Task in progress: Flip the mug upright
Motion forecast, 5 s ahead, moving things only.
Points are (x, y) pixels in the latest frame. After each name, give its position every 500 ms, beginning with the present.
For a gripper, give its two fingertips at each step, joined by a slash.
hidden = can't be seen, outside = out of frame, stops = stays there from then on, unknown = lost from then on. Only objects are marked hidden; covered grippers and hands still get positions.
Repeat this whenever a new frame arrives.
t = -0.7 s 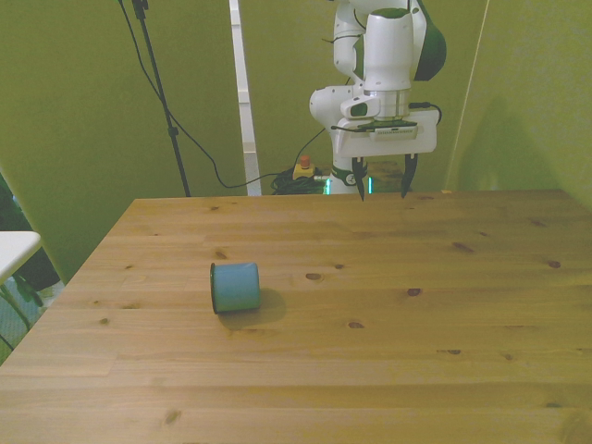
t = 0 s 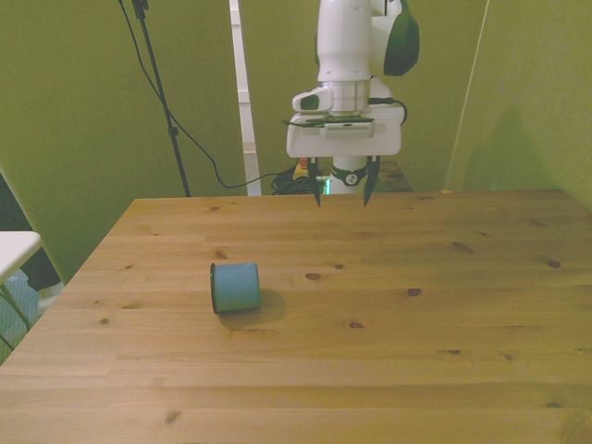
teal enamel mug: (235, 288) (235, 288) (235, 288) (235, 288) (235, 288) (235, 288) (235, 288) (237, 288) (240, 290) (244, 288) (249, 286)
gripper: (318, 205)/(359, 204) (261, 225)/(307, 223) (184, 249)/(232, 248) (182, 267)/(229, 259) (205, 283)/(246, 263) (225, 289)/(259, 262) (239, 290)/(266, 257) (250, 289)/(274, 251) (258, 294)/(279, 257) (264, 291)/(279, 263) (272, 284)/(279, 271)

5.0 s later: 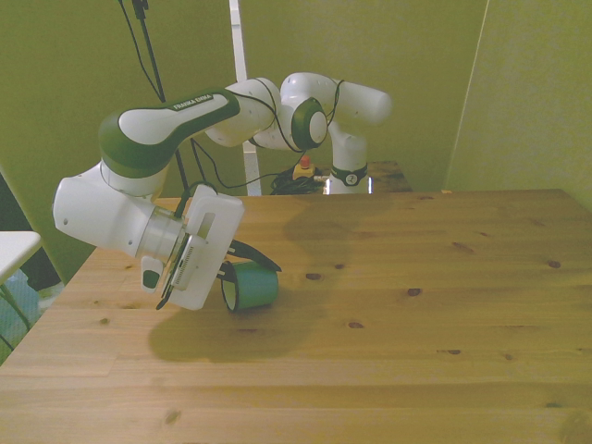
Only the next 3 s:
teal enamel mug: (249, 286) (232, 294) (214, 302) (202, 312) (209, 326) (208, 330) (207, 333)
gripper: (272, 284)/(279, 271) (275, 271)/(275, 270) (253, 283)/(253, 283) (233, 306)/(233, 306) (236, 316)/(236, 316) (236, 320)/(236, 320) (233, 322)/(247, 317)

